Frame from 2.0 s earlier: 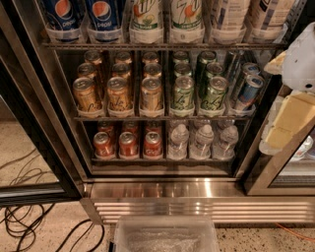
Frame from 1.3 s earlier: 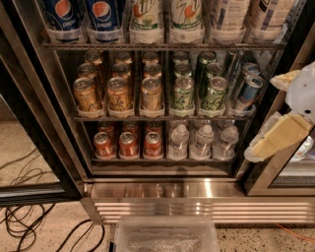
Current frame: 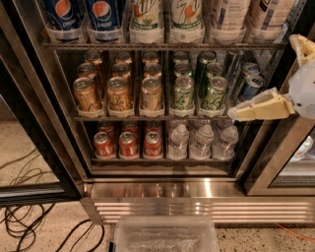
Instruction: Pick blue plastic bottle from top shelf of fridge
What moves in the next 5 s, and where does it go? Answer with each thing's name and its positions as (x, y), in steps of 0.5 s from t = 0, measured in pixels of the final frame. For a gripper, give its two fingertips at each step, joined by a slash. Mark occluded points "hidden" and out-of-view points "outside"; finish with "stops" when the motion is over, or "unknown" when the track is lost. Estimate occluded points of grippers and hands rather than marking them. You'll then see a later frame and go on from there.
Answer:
robot gripper with yellow fingers: (229, 114)/(292, 38) (230, 103)/(300, 28) (244, 85)/(308, 17) (259, 65)/(313, 6) (263, 61)/(313, 3) (260, 61)/(313, 3) (249, 69)/(313, 11) (229, 84)/(312, 25) (203, 104)/(304, 41) (194, 87)/(297, 31) (185, 70)/(289, 21)

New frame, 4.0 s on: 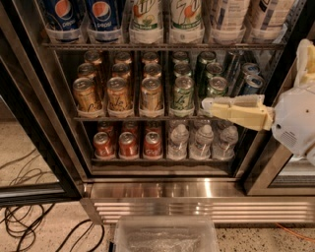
robot gripper with yellow fingers: (203, 104)/(304, 41) (194, 87)/(297, 31) (185, 70)/(289, 21) (178, 62)/(282, 19) (180, 63)/(269, 28) (186, 54)/(253, 28) (198, 37)/(239, 22) (193, 35)/(248, 13) (188, 34)/(250, 11) (193, 27)/(248, 9) (196, 24)/(250, 7)

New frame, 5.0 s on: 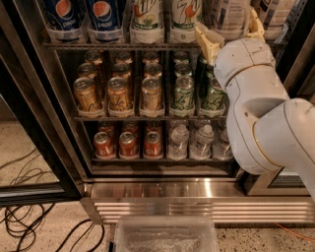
robot gripper with yellow fingers: (196, 24)/(250, 7) (194, 20)/(252, 3) (199, 15)/(253, 1) (208, 10)/(254, 1) (217, 5)/(255, 0) (215, 4)/(253, 0) (207, 8)/(258, 0) (200, 10)/(263, 0) (200, 9)/(259, 0) (200, 8)/(255, 0) (202, 6)/(253, 0)

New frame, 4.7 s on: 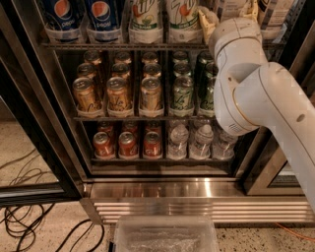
plastic bottle with blue and white label: (228, 12) (228, 9) (228, 6) (227, 4) hidden hidden hidden (255, 32) (203, 46) (219, 50) (215, 56)
robot gripper with yellow fingers: (200, 8)/(254, 0) (202, 5)/(252, 0) (205, 2)/(250, 0) (210, 0)/(253, 0) (221, 0)/(266, 0) (232, 0)/(279, 0) (232, 14)/(277, 8) (227, 36)/(269, 20) (180, 64)/(217, 42) (194, 65)/(230, 46) (190, 76)/(226, 57)

